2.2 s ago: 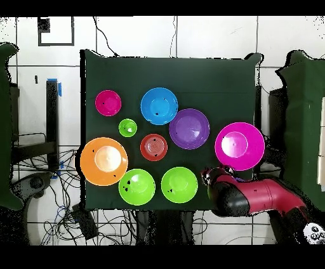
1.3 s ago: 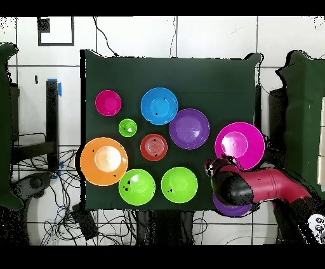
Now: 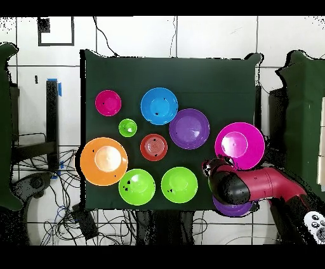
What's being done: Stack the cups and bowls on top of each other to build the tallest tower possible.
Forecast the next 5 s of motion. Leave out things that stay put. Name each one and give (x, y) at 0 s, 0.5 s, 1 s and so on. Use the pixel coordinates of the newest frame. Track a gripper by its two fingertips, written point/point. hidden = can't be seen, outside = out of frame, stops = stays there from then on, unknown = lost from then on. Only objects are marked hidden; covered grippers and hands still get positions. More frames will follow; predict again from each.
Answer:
gripper: (208, 159)/(218, 156) (213, 155)/(224, 152) (214, 153)/(225, 150) (219, 149)/(229, 147) (218, 149)/(228, 147) (216, 150)/(227, 147) (216, 150)/(226, 147) (216, 150)/(226, 147) (215, 150)/(225, 147) (214, 151)/(224, 148) (212, 154)/(221, 151)

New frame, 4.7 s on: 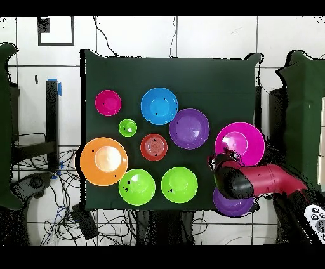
large magenta bowl: (240, 147) (240, 147) (240, 147) (240, 147) (240, 147) (239, 147) (241, 152) (243, 151) (246, 153) (258, 167) (267, 175)
gripper: (213, 152)/(223, 149) (211, 155)/(221, 152) (209, 156)/(219, 153) (212, 158)/(222, 156) (218, 162)/(227, 160) (219, 162)/(228, 160) (215, 160)/(221, 158) (220, 154)/(221, 154) (222, 155)/(223, 155) (236, 164)/(236, 164) (242, 166)/(242, 166)

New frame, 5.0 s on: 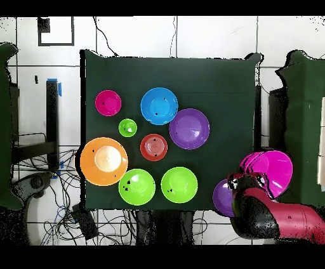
large magenta bowl: (267, 175) (265, 174) (227, 172) (197, 172) (174, 187) (154, 211) (150, 216) (148, 213) (146, 218) (141, 226) (138, 230)
medium lime green bowl: (137, 187) (137, 187) (136, 187) (135, 187) (131, 194) (125, 204) stops
medium lime green bowl: (179, 185) (179, 185) (174, 186) (172, 186) (166, 203) (156, 227) hidden hidden hidden hidden hidden
gripper: (242, 167)/(242, 167) (239, 167)/(239, 166) (212, 171)/(213, 171) (177, 178)/(177, 178) (159, 191)/(159, 191) (147, 223)/(147, 223) (146, 225)/(146, 225) (145, 222)/(145, 222) (145, 228)/(145, 228) (142, 235)/(142, 235) (141, 240)/(141, 240)

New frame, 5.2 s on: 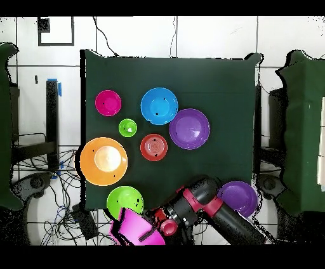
large magenta bowl: (138, 231) (142, 227) (156, 223) (163, 222) (162, 222) (158, 219) (149, 211) (145, 207) (144, 206) (142, 202) (146, 203)
medium lime green bowl: (125, 204) (125, 204) (125, 204) (125, 204) (125, 204) (124, 204) (123, 203) (122, 203) (121, 203) (119, 205) (117, 205)
purple bowl: (237, 200) (237, 200) (237, 200) (239, 202) (238, 199) (240, 194) (246, 192) stops
gripper: (141, 238)/(141, 238) (145, 233)/(145, 233) (156, 227)/(156, 227) (163, 225)/(163, 225) (161, 225)/(161, 225) (159, 226)/(159, 226) (151, 222)/(151, 222) (144, 217)/(144, 216) (144, 217)/(144, 217) (141, 213)/(141, 213) (146, 210)/(146, 210)

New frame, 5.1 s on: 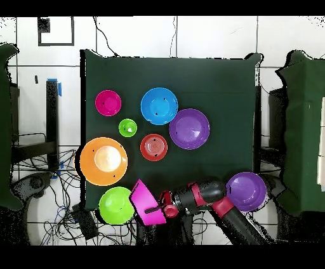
large magenta bowl: (147, 204) (145, 206) (145, 206) (145, 206) (145, 206) (147, 206) (147, 207) (147, 207) (148, 208) (150, 210) (132, 219)
medium lime green bowl: (117, 206) (108, 204) stops
purple bowl: (246, 191) (246, 191) (246, 191) (246, 191) (246, 191) (246, 191) (246, 191) (246, 191) (246, 191) (246, 191) (255, 191)
gripper: (146, 211)/(146, 211) (144, 214)/(144, 214) (145, 214)/(145, 214) (145, 214)/(145, 214) (145, 214)/(145, 214) (147, 215)/(147, 215) (147, 216)/(147, 216) (147, 216)/(147, 216) (147, 216)/(147, 216) (151, 218)/(150, 213) (168, 224)/(166, 218)

